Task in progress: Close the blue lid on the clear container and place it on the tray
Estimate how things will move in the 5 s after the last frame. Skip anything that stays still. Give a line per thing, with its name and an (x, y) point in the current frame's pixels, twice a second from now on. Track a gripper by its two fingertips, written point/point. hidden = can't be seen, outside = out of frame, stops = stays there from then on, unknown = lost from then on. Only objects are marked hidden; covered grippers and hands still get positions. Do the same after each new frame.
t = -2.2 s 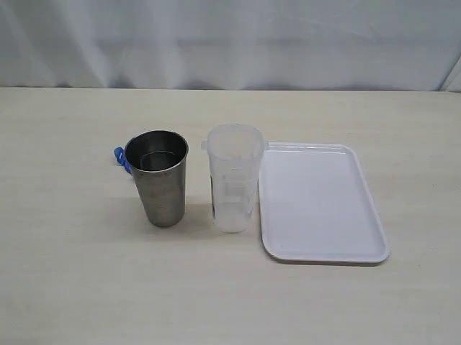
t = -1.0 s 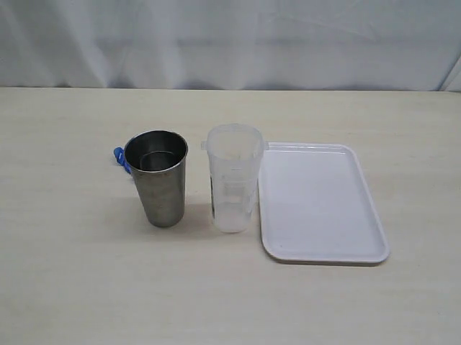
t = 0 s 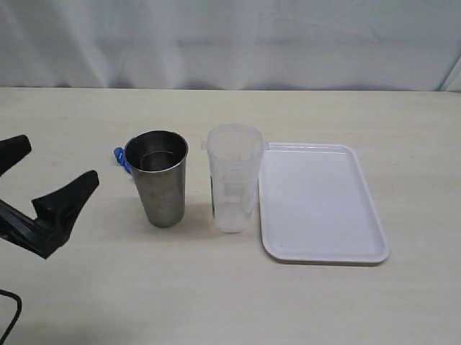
robot's left gripper: (33, 145)/(97, 177) (95, 169)/(141, 208) (120, 176)/(158, 212) (128, 180)/(163, 216) (139, 179)/(168, 227) (140, 150)/(172, 197) (150, 147)/(182, 189) (161, 143)/(192, 185) (162, 142)/(194, 182) (164, 144)/(194, 184) (159, 138)/(192, 176)

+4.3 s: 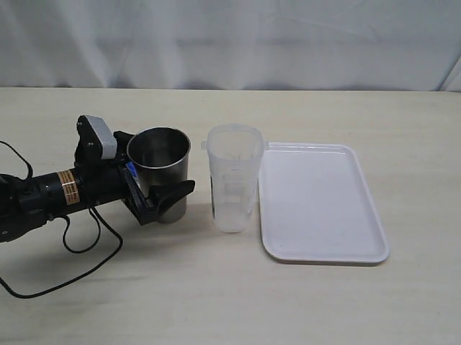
stainless steel cup: (161, 172) (161, 172) (161, 172) (161, 172) (157, 169) (160, 172) (158, 157) (152, 102) (174, 71) (191, 75) (199, 84)
robot's left gripper: (164, 144)/(194, 184) (160, 140)/(192, 178) (159, 138)/(192, 176) (159, 138)/(192, 176) (163, 143)/(189, 173) (167, 146)/(191, 178) (167, 127)/(191, 160) (157, 70)/(187, 100) (171, 34)/(204, 63) (196, 33)/(229, 64) (200, 52)/(230, 85)

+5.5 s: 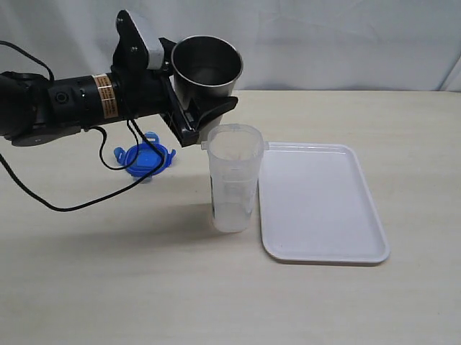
robot's left gripper: (211, 56)/(236, 97) (211, 56)/(234, 102) (213, 59)/(233, 109) (213, 62)/(230, 114) (214, 62)/(227, 117) (212, 65)/(224, 119) (213, 64)/(222, 119) stops

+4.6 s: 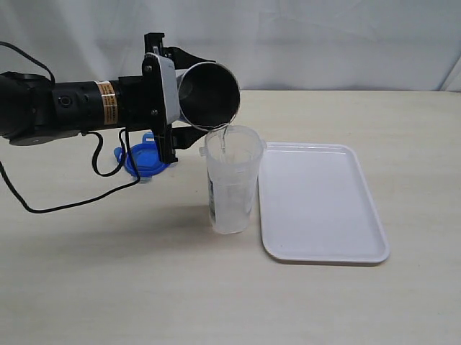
stainless steel cup: (202, 96) (202, 96) (202, 96) (202, 96) (201, 94) (200, 91) (140, 60) (78, 55) (79, 68) (91, 84) (95, 86)
robot's left gripper: (214, 65)/(219, 120) (213, 63)/(219, 119) (214, 63)/(218, 118) (215, 62)/(217, 118) (213, 62)/(219, 118) (207, 63)/(224, 113) (122, 29)/(161, 46) (62, 29)/(100, 36) (71, 50)/(104, 57) (85, 66)/(116, 73) (88, 68)/(118, 77)

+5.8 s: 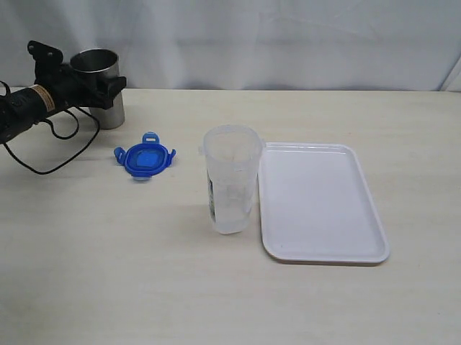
robot's left gripper: (97, 69)/(126, 81) (99, 69)/(127, 81) (99, 68)/(129, 82) (97, 64)/(132, 81) (89, 72)/(118, 92) (75, 93)/(93, 110) (60, 79)/(76, 87) outside outside outside outside

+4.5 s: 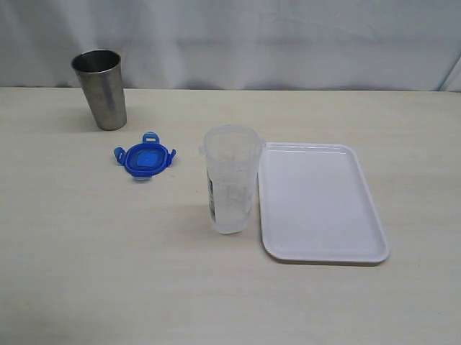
robot's left gripper: outside outside outside outside outside outside (89, 157)/(111, 155) (100, 157)/(124, 154) (111, 155)/(133, 151) (114, 153)/(127, 151) (117, 154)/(129, 152)

